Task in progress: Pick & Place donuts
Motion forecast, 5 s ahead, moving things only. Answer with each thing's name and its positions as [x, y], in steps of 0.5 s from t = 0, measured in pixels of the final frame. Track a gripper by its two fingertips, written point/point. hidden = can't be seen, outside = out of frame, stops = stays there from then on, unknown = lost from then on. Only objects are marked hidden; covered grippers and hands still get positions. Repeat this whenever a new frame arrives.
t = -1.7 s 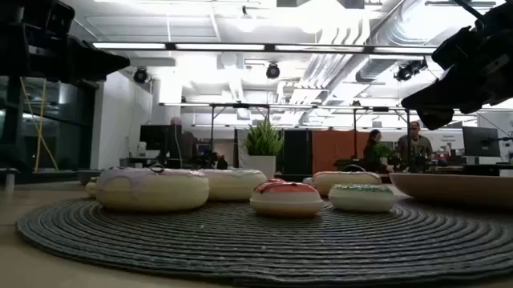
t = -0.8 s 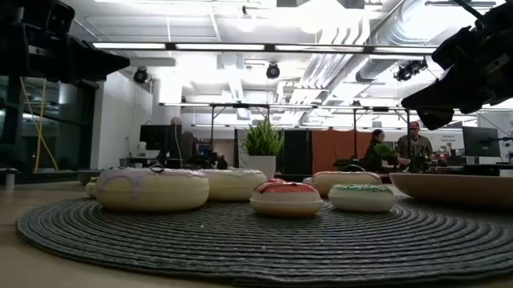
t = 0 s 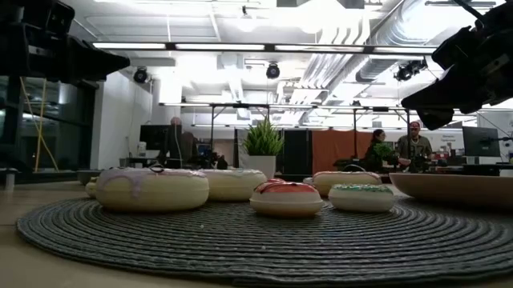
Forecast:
robot's right gripper: [403, 105]/[403, 105] [403, 105]/[403, 105] [403, 105]/[403, 105] [403, 105]/[403, 105] [403, 105]/[403, 105] [403, 105]/[403, 105] [404, 104]/[404, 104] [388, 84]/[388, 84] [365, 68]/[365, 68] [371, 88]/[371, 88] [374, 136]/[374, 136]

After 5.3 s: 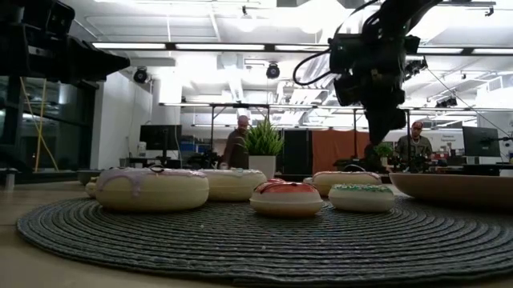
large pink-iced donut: [347, 185] [347, 185] [347, 185] [347, 185] [347, 185] [347, 185] [347, 184] [342, 182] [339, 180] stops
robot's right gripper: [372, 142]/[373, 146] [361, 146]/[367, 164] [364, 155]/[370, 177] [353, 168]/[359, 190] [353, 167]/[358, 190] [355, 168]/[360, 191] [355, 171]/[358, 188] [348, 167]/[351, 182] [345, 159]/[348, 175] [347, 156]/[349, 173] [348, 159]/[349, 171]

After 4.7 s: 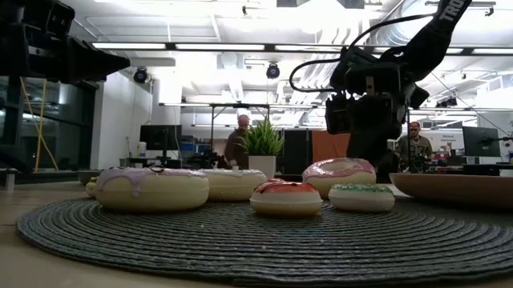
large pink-iced donut: [339, 178] [339, 178] [339, 176] [340, 173] [341, 173] [341, 175] [341, 176] [339, 176] [338, 175] [337, 170] [336, 139]
large purple-iced donut: [152, 190] [152, 190] [152, 190] [152, 190] [152, 190] [150, 190] [141, 190] stops
small red-iced donut: [286, 199] [286, 199] [286, 199] [286, 199] [286, 199] [284, 200] [274, 201] stops
round grey woven placemat: [269, 234] [269, 234] [269, 234] [269, 234] [269, 234] [267, 234] [259, 238] stops
robot's right gripper: [347, 157]/[349, 172] [347, 159]/[348, 169] [340, 149]/[341, 159] [342, 146]/[343, 156] [346, 140]/[347, 155] [345, 132]/[344, 160] [343, 138]/[344, 166] [344, 140]/[344, 162] [342, 151]/[342, 158] [339, 154]/[339, 154] [340, 111]/[340, 111]

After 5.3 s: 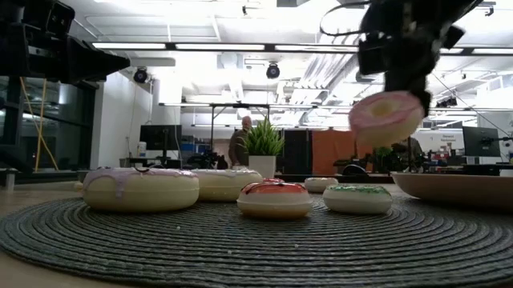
large pink-iced donut: [386, 118] [454, 110] [456, 149] [454, 165] [452, 174] [449, 177] [447, 180] stops
robot's right gripper: [386, 91]/[386, 91] [453, 76]/[453, 76] [450, 118]/[450, 118] [436, 146]/[436, 147] [429, 165]/[429, 165] [421, 162]/[423, 171] [411, 152]/[417, 173] [393, 132]/[395, 153] [381, 101]/[374, 120] [349, 105]/[344, 118] [303, 119]/[306, 136]

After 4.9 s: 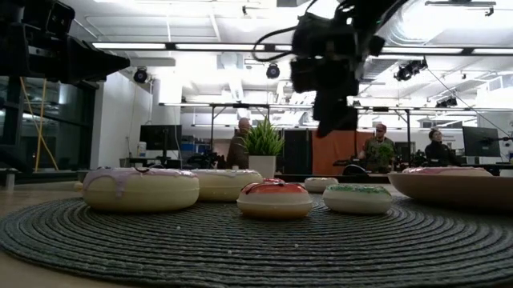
large pale-blue-iced donut: [224, 185] [224, 185] [224, 185] [224, 185] [224, 185] [224, 186] [225, 185] [224, 182] [231, 147] [260, 106] [317, 88]
robot's right gripper: [312, 119]/[316, 135] [273, 123]/[271, 138] [237, 118]/[233, 137] [231, 137]/[228, 156] [232, 162]/[230, 180] [232, 162]/[229, 181] [231, 164]/[229, 176] [228, 163]/[227, 164] [227, 136]/[227, 136] [264, 95]/[264, 96] [313, 73]/[313, 74]

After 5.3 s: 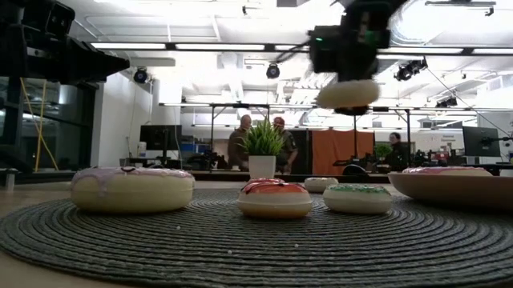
large pale-blue-iced donut: [348, 94] [431, 118] [469, 131] [507, 145] [507, 155] [508, 166] [509, 169] [510, 172] stops
robot's right gripper: [348, 89]/[347, 90] [427, 108]/[427, 109] [478, 114]/[478, 115] [510, 125]/[511, 126] outside [508, 144]/[510, 147] [498, 144]/[506, 157] [478, 149]/[488, 163] [419, 121]/[423, 133] [366, 77]/[354, 87] [344, 80]/[323, 83]

